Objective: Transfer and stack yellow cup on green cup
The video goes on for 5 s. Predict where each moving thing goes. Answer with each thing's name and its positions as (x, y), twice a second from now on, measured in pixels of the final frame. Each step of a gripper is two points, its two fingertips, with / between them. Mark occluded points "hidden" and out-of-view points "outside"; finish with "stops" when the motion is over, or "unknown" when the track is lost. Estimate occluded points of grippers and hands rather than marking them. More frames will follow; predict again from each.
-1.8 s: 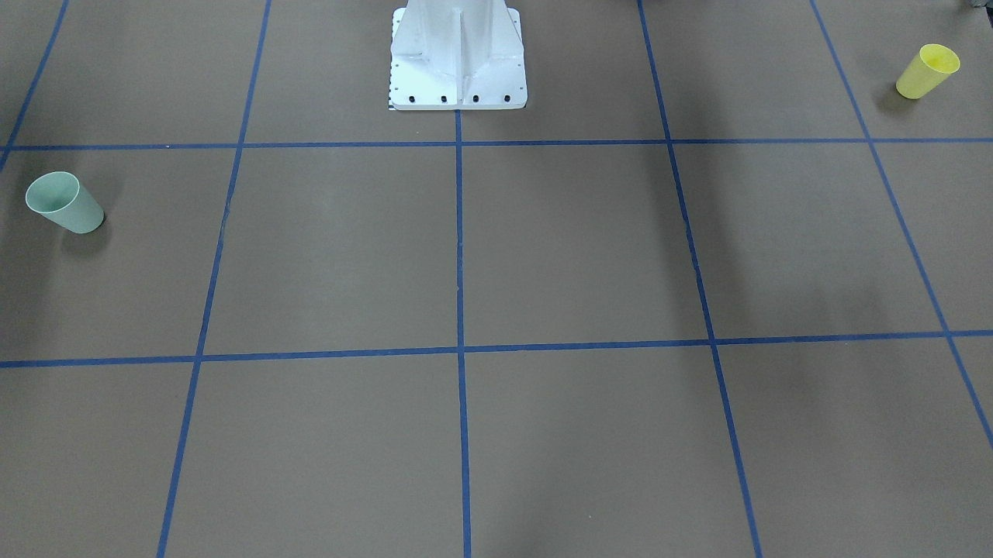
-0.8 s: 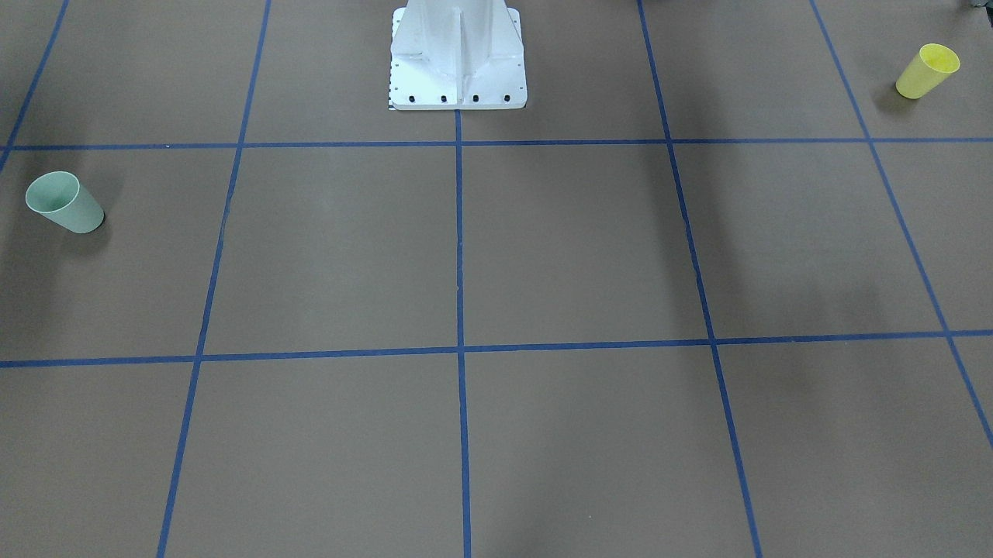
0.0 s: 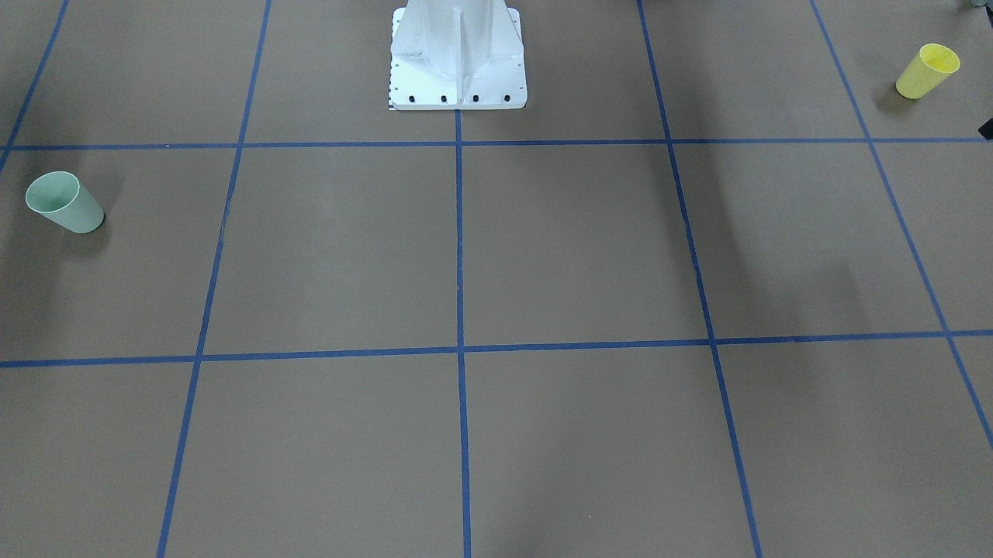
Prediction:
robot's left gripper: outside/(984, 137) (973, 141)/(949, 160) (923, 156)/(908, 189) (921, 135)/(918, 173) (920, 108)/(926, 148) (899, 88)/(917, 125) (901, 73)/(928, 104) (898, 68)/(925, 97) (891, 66)/(915, 96) (904, 66)/(924, 97) (919, 63)/(939, 94)

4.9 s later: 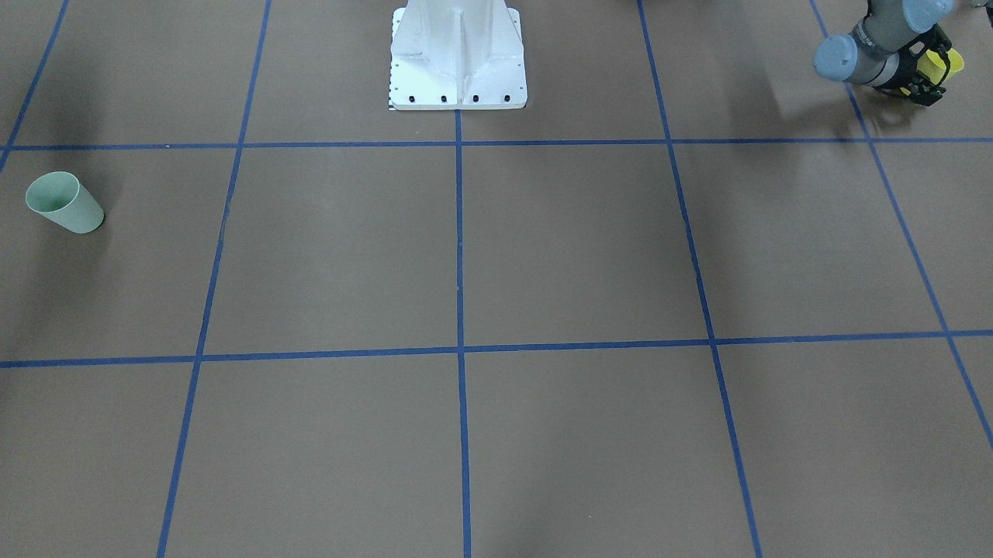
yellow cup: (931, 73) hidden hidden hidden hidden hidden hidden (703, 325) (573, 271) (462, 223) (435, 204)
robot's left gripper: (918, 63)/(939, 94) (945, 60)/(961, 84) outside outside outside outside (934, 336)/(895, 355) (714, 354)/(667, 345) (541, 302)/(502, 274) (454, 250)/(426, 218) (419, 226)/(394, 193)
robot's right gripper: outside outside outside outside outside outside outside outside outside (172, 192)/(113, 216) (269, 180)/(211, 203)

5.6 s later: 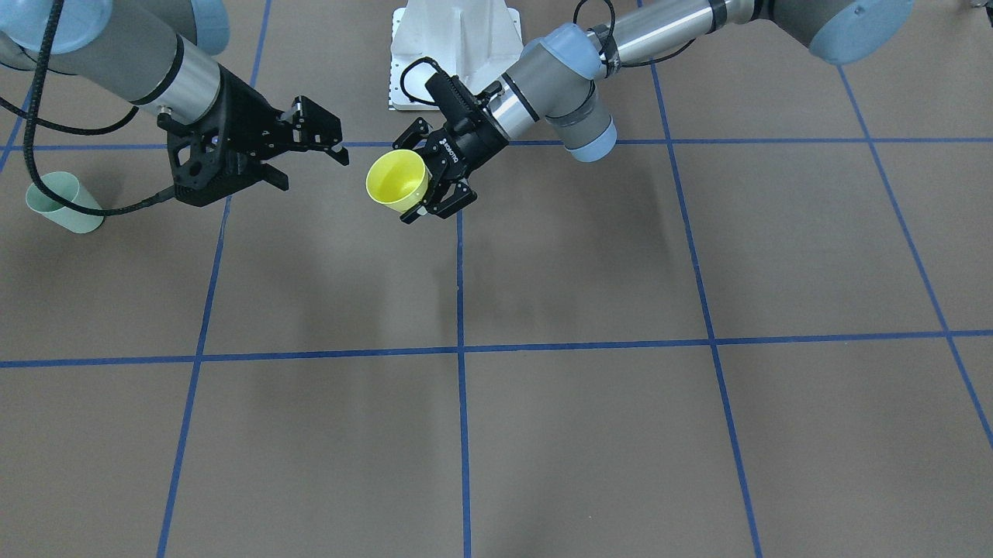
yellow cup: (400, 180) (394, 177) (387, 173) (381, 170) (377, 164) (353, 161) (245, 166) (137, 172) (36, 175) (3, 157) (9, 156)
robot's left gripper: (402, 217)/(383, 184) (389, 213)/(371, 180) (383, 209)/(365, 175) (380, 205)/(362, 171) (374, 197)/(355, 160) (377, 194)/(353, 147) (374, 190)/(350, 142) (385, 201)/(355, 154) (467, 257)/(423, 217) (593, 322)/(538, 291) (622, 336)/(567, 308)
robot's right gripper: (360, 156)/(304, 179) (388, 163)/(333, 183) (389, 167)/(339, 185) (378, 172)/(354, 181) (371, 173)/(360, 177) (345, 178)/(341, 180) (283, 197)/(280, 198) (119, 220)/(117, 220) (0, 169)/outside outside outside

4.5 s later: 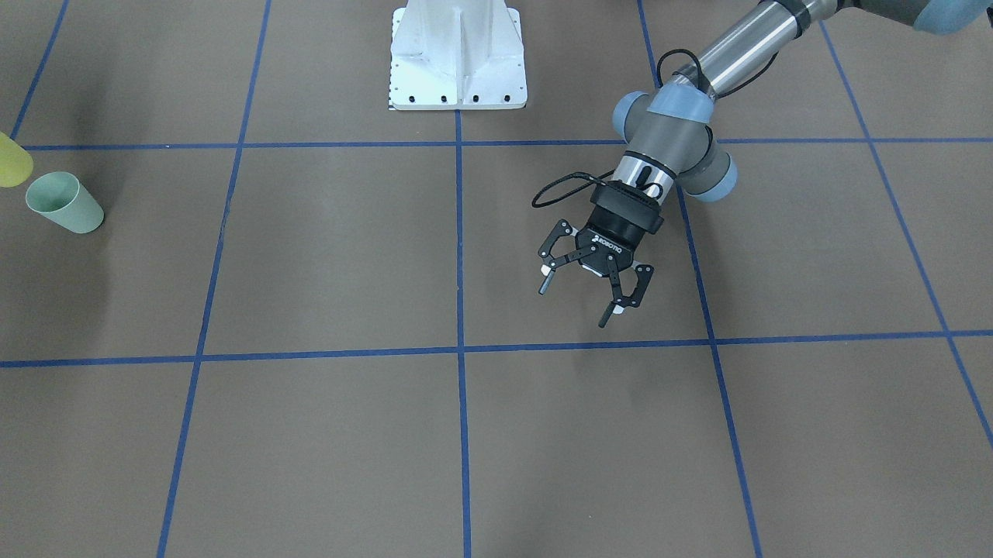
yellow cup: (2, 157) (10, 156) (18, 155) (25, 162) (29, 169) (33, 175) (43, 184) (54, 192) stops
robot's left gripper: (595, 323)/(541, 293) (622, 336)/(567, 308) (620, 335)/(566, 306) (620, 334)/(566, 306) (618, 333)/(564, 305) (618, 333)/(564, 305) (617, 333)/(563, 304) (663, 356)/(607, 334) (807, 384)/(743, 372) (988, 335)/(922, 323) outside
robot's right gripper: outside outside outside outside outside (2, 173)/outside (17, 174)/outside (13, 172)/outside outside outside outside

